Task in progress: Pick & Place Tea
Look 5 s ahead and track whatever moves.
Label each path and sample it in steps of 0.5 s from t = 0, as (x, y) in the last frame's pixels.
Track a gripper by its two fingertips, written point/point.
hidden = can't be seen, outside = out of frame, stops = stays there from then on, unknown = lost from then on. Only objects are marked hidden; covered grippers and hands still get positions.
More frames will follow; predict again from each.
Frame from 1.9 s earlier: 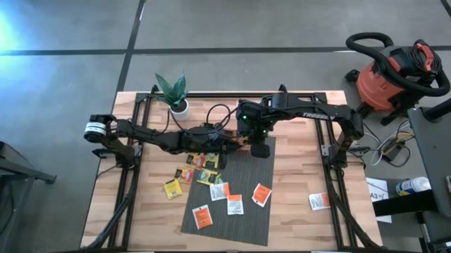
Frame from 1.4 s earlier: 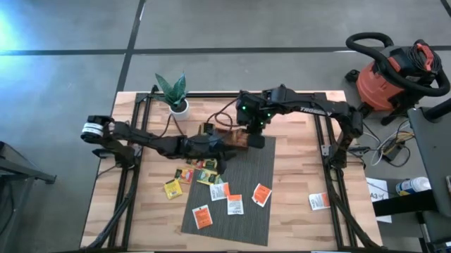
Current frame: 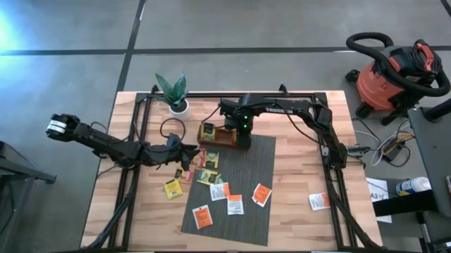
robot's left gripper: (197, 147)/(200, 150) (196, 145)/(199, 149) (196, 145)/(199, 149) (197, 150)/(200, 154) (192, 175)/(194, 179) (190, 181)/(190, 186) (204, 188)/(205, 194) (218, 189)/(217, 196) (237, 180)/(235, 187) (245, 187)/(242, 194) (244, 188)/(242, 195)
robot's right gripper: (242, 138)/(242, 138) (241, 137)/(241, 136) (241, 135)/(242, 130) (243, 125)/(245, 119) (250, 162)/(251, 158) (256, 184)/(258, 179) (269, 200)/(270, 194) (265, 220)/(266, 215) (263, 218)/(265, 213) (267, 201)/(270, 198) (265, 197)/(267, 195)

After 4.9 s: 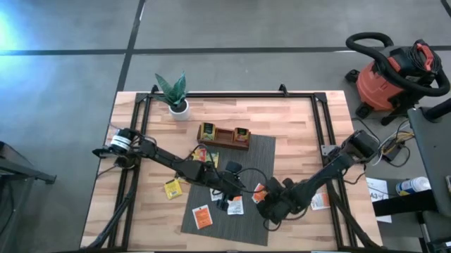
orange and white tea bag: (261, 195) (260, 194) (250, 196) stops
orange and white tea bag: (202, 216) (200, 216) (192, 212) stops
orange and white tea bag: (235, 204) (233, 204) (225, 203) stops
robot's left gripper: (244, 188)/(242, 195) (244, 188)/(242, 195) (244, 185)/(243, 192) (244, 187)/(242, 194) (244, 188)/(241, 194) (245, 189)/(242, 195) (245, 194)/(242, 199) (247, 198)/(243, 203) (249, 199)/(245, 205) (250, 200)/(248, 204) (249, 202)/(249, 202)
robot's right gripper: (265, 197)/(267, 195) (265, 195)/(266, 194) (256, 197)/(257, 196) (256, 201)/(256, 200) (256, 203)/(256, 203) (257, 210)/(257, 209) (255, 207)/(257, 206) stops

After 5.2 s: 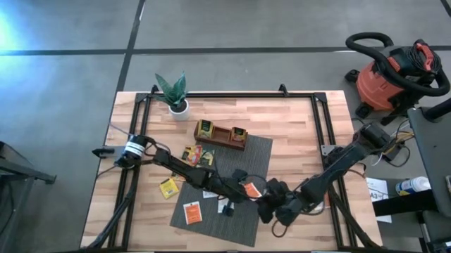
orange and white tea bag: (252, 192) (246, 181) (240, 167) (239, 165) (237, 164) (236, 162) (234, 160) (232, 157) (228, 149) (224, 139) (221, 131)
robot's left gripper: (250, 199)/(250, 199) (246, 181)/(246, 181) (239, 162)/(239, 162) (240, 162)/(240, 162) (237, 162)/(237, 162) (232, 161)/(232, 161) (232, 156)/(232, 156) (231, 156)/(231, 156) (229, 149)/(229, 149) (207, 144)/(207, 144) (188, 132)/(188, 132)
robot's right gripper: (257, 201)/(258, 200) (267, 186)/(269, 184) (266, 186)/(266, 184) (261, 171)/(262, 168) (255, 165)/(256, 160) (245, 161)/(246, 150) (239, 162)/(239, 154) (237, 158)/(237, 157) (237, 152)/(237, 152) (231, 136)/(231, 136) (221, 127)/(221, 127)

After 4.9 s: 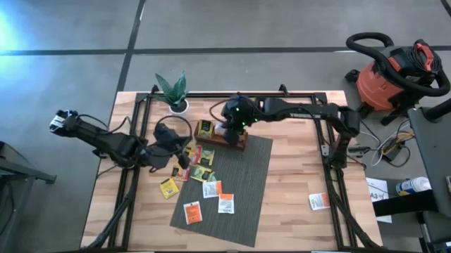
robot's left gripper: (192, 137)/(192, 137) (186, 128)/(186, 128) (186, 125)/(186, 125) (188, 121)/(188, 121) (189, 122)/(189, 122) (190, 123)/(190, 123) (189, 128)/(189, 128) (187, 137)/(187, 137) (190, 148)/(190, 148) (196, 157)/(196, 157) (204, 168)/(204, 168)
robot's right gripper: (222, 127)/(222, 127) (218, 126)/(218, 126) (220, 124)/(220, 124) (222, 124)/(222, 124) (222, 126)/(222, 125) (222, 127)/(223, 125) (220, 124)/(222, 119) (227, 126)/(228, 121) (246, 159)/(247, 154) (287, 191)/(289, 187) (317, 205)/(320, 201)

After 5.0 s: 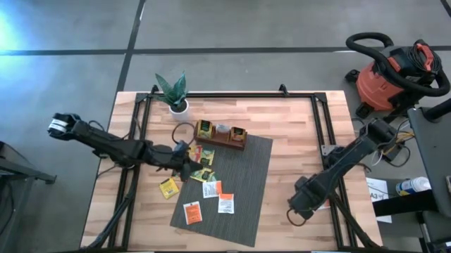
orange and white tea bag: (319, 201) (316, 201) (301, 200) (289, 197) (279, 190) (270, 184) (265, 184) (262, 185) (260, 186) (257, 186) (253, 186)
robot's left gripper: (204, 168)/(204, 168) (211, 177)/(211, 177) (213, 173)/(213, 173) (214, 171)/(214, 171) (222, 176)/(222, 176) (244, 188)/(244, 188) (254, 190)/(254, 190) (251, 184)/(255, 187) (246, 180)/(251, 183) (250, 183)/(254, 186) (252, 187)/(254, 190)
robot's right gripper: (317, 205)/(320, 201) (317, 204)/(319, 202) (308, 203)/(309, 203) (272, 188)/(273, 187) (263, 184)/(263, 184) (278, 183)/(278, 183) (275, 186)/(275, 186) (271, 188)/(271, 188) (266, 190)/(267, 190) (261, 188)/(262, 188) (261, 188)/(261, 188)

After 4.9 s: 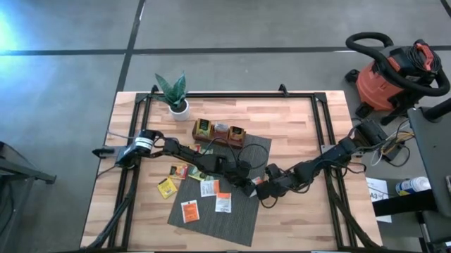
orange and white tea bag: (255, 187) (247, 180) (234, 177) hidden hidden hidden hidden hidden hidden hidden (238, 155)
robot's left gripper: (251, 186)/(254, 189) (248, 187)/(248, 187) (225, 174)/(225, 174) (217, 168)/(217, 169) (201, 141)/(201, 141) (215, 160)/(215, 160) (222, 162)/(222, 162) (225, 164)/(225, 164) (226, 164)/(226, 164) (225, 151)/(225, 155) (213, 125)/(216, 131)
robot's right gripper: (261, 188)/(261, 188) (258, 183)/(259, 182) (254, 172)/(255, 172) (241, 161)/(241, 160) (251, 166)/(251, 165) (240, 171)/(240, 169) (236, 171)/(238, 162) (233, 170)/(235, 162) (233, 167)/(233, 166) (236, 162)/(236, 162) (247, 156)/(247, 156)

